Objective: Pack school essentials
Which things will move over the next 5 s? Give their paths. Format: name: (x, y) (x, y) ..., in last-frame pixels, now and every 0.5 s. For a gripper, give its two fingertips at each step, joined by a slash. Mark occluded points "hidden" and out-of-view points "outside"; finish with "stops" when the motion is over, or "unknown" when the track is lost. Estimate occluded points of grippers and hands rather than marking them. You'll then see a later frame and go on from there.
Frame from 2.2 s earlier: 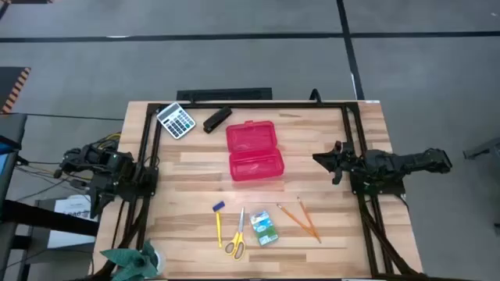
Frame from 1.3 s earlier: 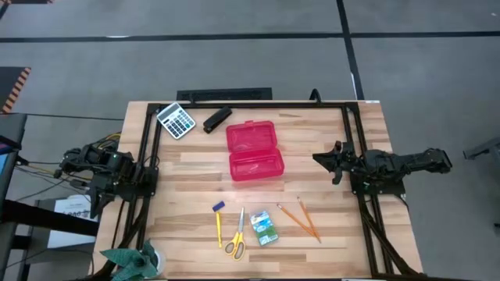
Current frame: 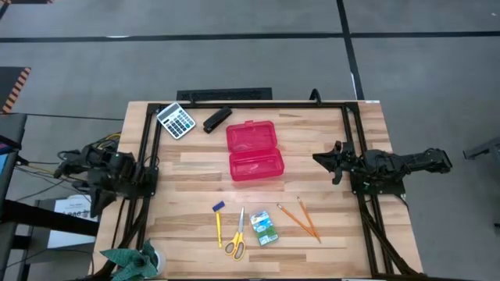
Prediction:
robot's left gripper: (92, 216)/(92, 216) (84, 191)/(84, 191) (78, 185)/(78, 185) (77, 173)/(77, 173) (168, 137)/(165, 142) (196, 142)/(192, 153) (192, 148)/(192, 157) (200, 158)/(201, 167) (197, 165)/(198, 175) stops
robot's right gripper: (313, 157)/(313, 155) (313, 156)/(313, 155) (313, 155)/(313, 155) (313, 155)/(313, 155) (329, 139)/(326, 138) (329, 146)/(329, 140) (324, 195)/(329, 187) (299, 227)/(304, 217) (256, 234)/(260, 221) (229, 241)/(237, 231) (258, 238)/(269, 232)

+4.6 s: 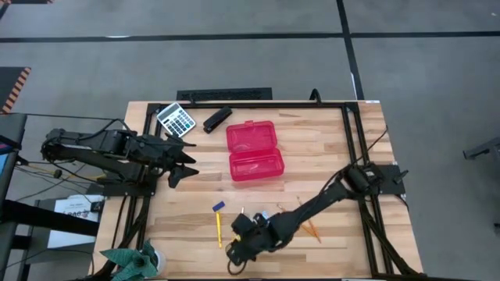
yellow-handled scissors: (237, 237) (237, 237) (237, 237) (237, 237) (237, 237) (237, 237) hidden hidden hidden (253, 253) (253, 253)
blue and green crayon box: (264, 228) (265, 228) (270, 220) (274, 218) (277, 216) stops
robot's left gripper: (196, 162)/(199, 172) (194, 166)/(196, 176) (194, 166)/(196, 176) (193, 164)/(196, 174) (193, 161)/(197, 171) (193, 160)/(197, 169) (193, 160)/(197, 170) (193, 161)/(197, 170) (194, 160)/(198, 170) (194, 160)/(198, 169) (199, 145)/(204, 153)
robot's right gripper: (231, 246)/(239, 236) (257, 238)/(268, 232) (257, 236)/(267, 230) (248, 219)/(256, 211) (238, 205)/(241, 201) (238, 215)/(238, 214) (251, 235)/(252, 235) (257, 241)/(258, 238) (294, 234)/(298, 222) (278, 261)/(278, 247) (298, 254)/(293, 242)

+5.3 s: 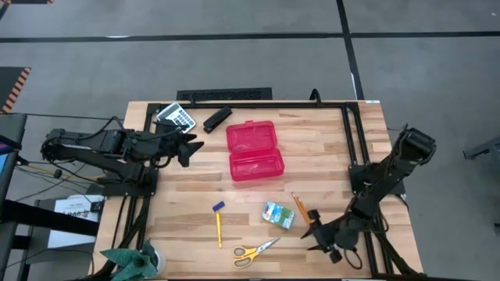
yellow-handled scissors: (253, 253) (253, 253) (252, 252) (250, 251) (251, 252) (251, 252) (251, 253) (251, 252) (251, 251) (251, 247) (249, 238)
blue and green crayon box: (278, 215) (277, 214) (273, 207) (270, 200) (270, 202) (270, 203) (271, 202) (274, 196) stops
robot's right gripper: (306, 251)/(301, 239) (288, 253)/(283, 242) (277, 237)/(273, 226) (274, 239)/(269, 228) (268, 238)/(264, 228) (272, 246)/(269, 239) (269, 236)/(266, 225) (271, 244)/(266, 231) (265, 247)/(259, 235) (261, 242)/(259, 236) (261, 238)/(261, 236)

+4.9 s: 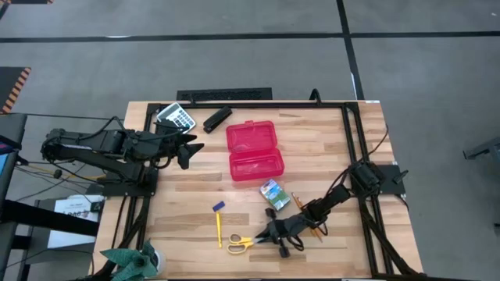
yellow-handled scissors: (248, 243) (253, 215) (255, 174) (254, 171) (254, 171) (255, 175) stops
robot's left gripper: (197, 137)/(204, 144) (197, 137)/(204, 145) (197, 137)/(204, 145) (197, 137)/(204, 145) (197, 137)/(204, 145) (197, 137)/(204, 145) (197, 137)/(204, 145) (198, 139)/(204, 148) (199, 142)/(205, 151) (201, 149)/(204, 160) (201, 152)/(203, 164)
robot's right gripper: (261, 240)/(261, 238) (260, 222)/(260, 219) (266, 167)/(266, 164) (263, 164)/(263, 161) (260, 173)/(260, 171) (261, 178)/(261, 171) (271, 168)/(271, 158) (299, 195)/(299, 183) (283, 205)/(283, 188) (260, 214)/(263, 199) (258, 209)/(264, 195)

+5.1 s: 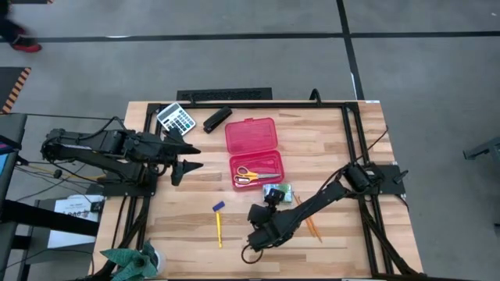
orange pencil: (304, 215) (304, 215) (304, 215) (304, 215) (305, 212) (306, 208) (309, 205) (312, 209) (303, 183) (270, 163) (260, 165)
orange pencil: (309, 220) (309, 220) (309, 220) (309, 220) (310, 219) (314, 215) (316, 216) (320, 223) stops
robot's left gripper: (201, 153)/(203, 164) (199, 158)/(200, 170) (199, 153)/(201, 165) (198, 151)/(202, 161) (198, 150)/(202, 161) (198, 147)/(202, 158) (198, 147)/(202, 158) (198, 147)/(202, 159) (198, 147)/(202, 159) (198, 147)/(202, 159) (196, 144)/(202, 154)
robot's right gripper: (259, 209)/(264, 195) (274, 219)/(284, 205) (305, 224)/(316, 215) (306, 226)/(316, 217) (308, 221)/(318, 212) (310, 216)/(318, 209) (314, 214)/(314, 214) (316, 217)/(316, 217) (309, 190)/(309, 190) (281, 167)/(281, 167) (270, 166)/(270, 166)

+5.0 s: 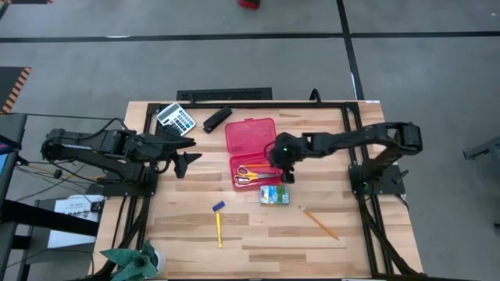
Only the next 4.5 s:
orange pencil: (260, 165) (254, 163) (252, 161) (254, 157) (254, 161) stops
robot's right gripper: (270, 166)/(270, 166) (260, 163)/(260, 162) (261, 162)/(261, 161) (261, 160)/(260, 158) (260, 159)/(260, 156) (271, 156)/(272, 150) (316, 198)/(319, 191) (320, 227)/(323, 219) (317, 225)/(319, 219) (320, 218)/(320, 218)

